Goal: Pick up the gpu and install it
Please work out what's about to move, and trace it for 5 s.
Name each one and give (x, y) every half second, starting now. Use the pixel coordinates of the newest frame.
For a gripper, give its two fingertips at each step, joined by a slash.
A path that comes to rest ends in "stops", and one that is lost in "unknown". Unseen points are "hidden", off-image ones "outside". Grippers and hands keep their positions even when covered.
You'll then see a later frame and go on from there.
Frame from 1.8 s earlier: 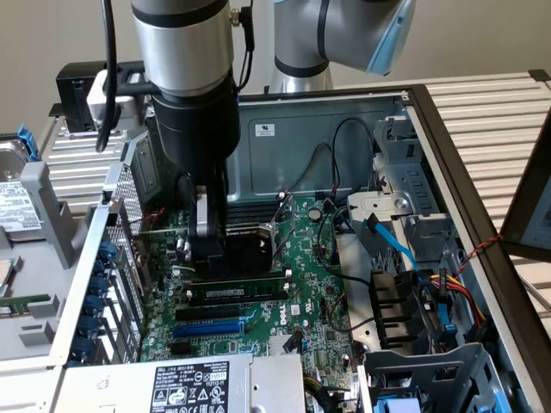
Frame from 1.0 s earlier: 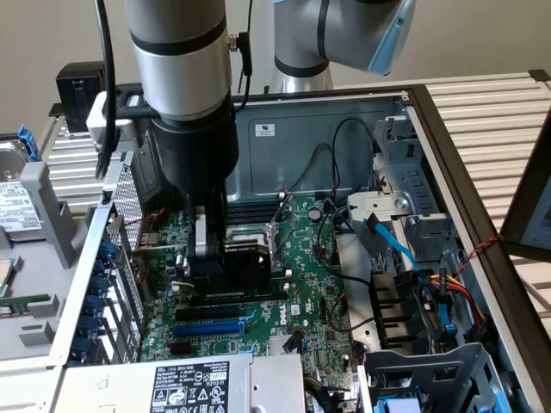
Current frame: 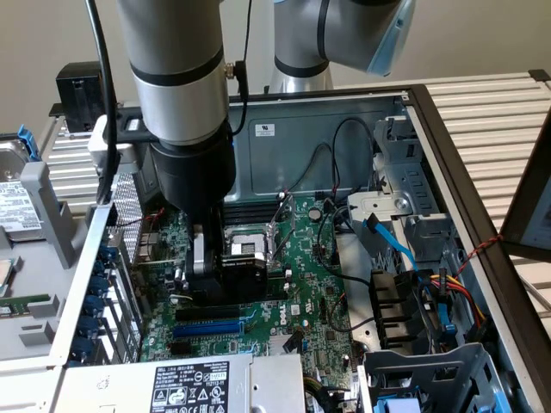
black graphics card: (203, 281) (203, 285) (202, 289) (201, 290) (200, 292) stops
gripper: (236, 294)/(234, 307) (236, 298)/(234, 311) (237, 304)/(235, 317) (235, 304)/(233, 317) (233, 305)/(230, 318) (233, 305)/(230, 318) (233, 303)/(230, 316) (233, 304)/(230, 317) (232, 306)/(230, 319) stops

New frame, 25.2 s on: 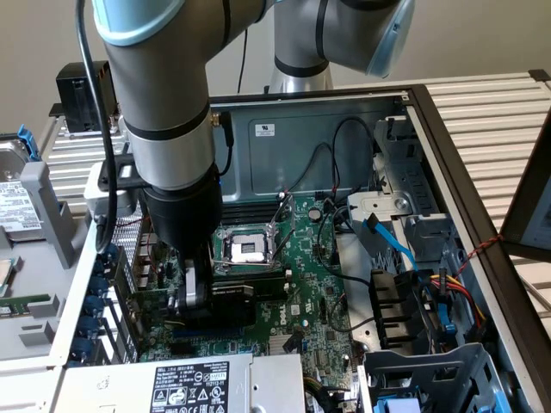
gripper: (224, 327)/(223, 340) (224, 328)/(223, 341) (224, 328)/(223, 341) (222, 323)/(220, 341) (219, 305)/(215, 333) (214, 287)/(210, 315) (210, 269)/(206, 296) (210, 268)/(205, 295) (210, 268)/(205, 295) (209, 270)/(206, 293) (209, 277)/(207, 287)

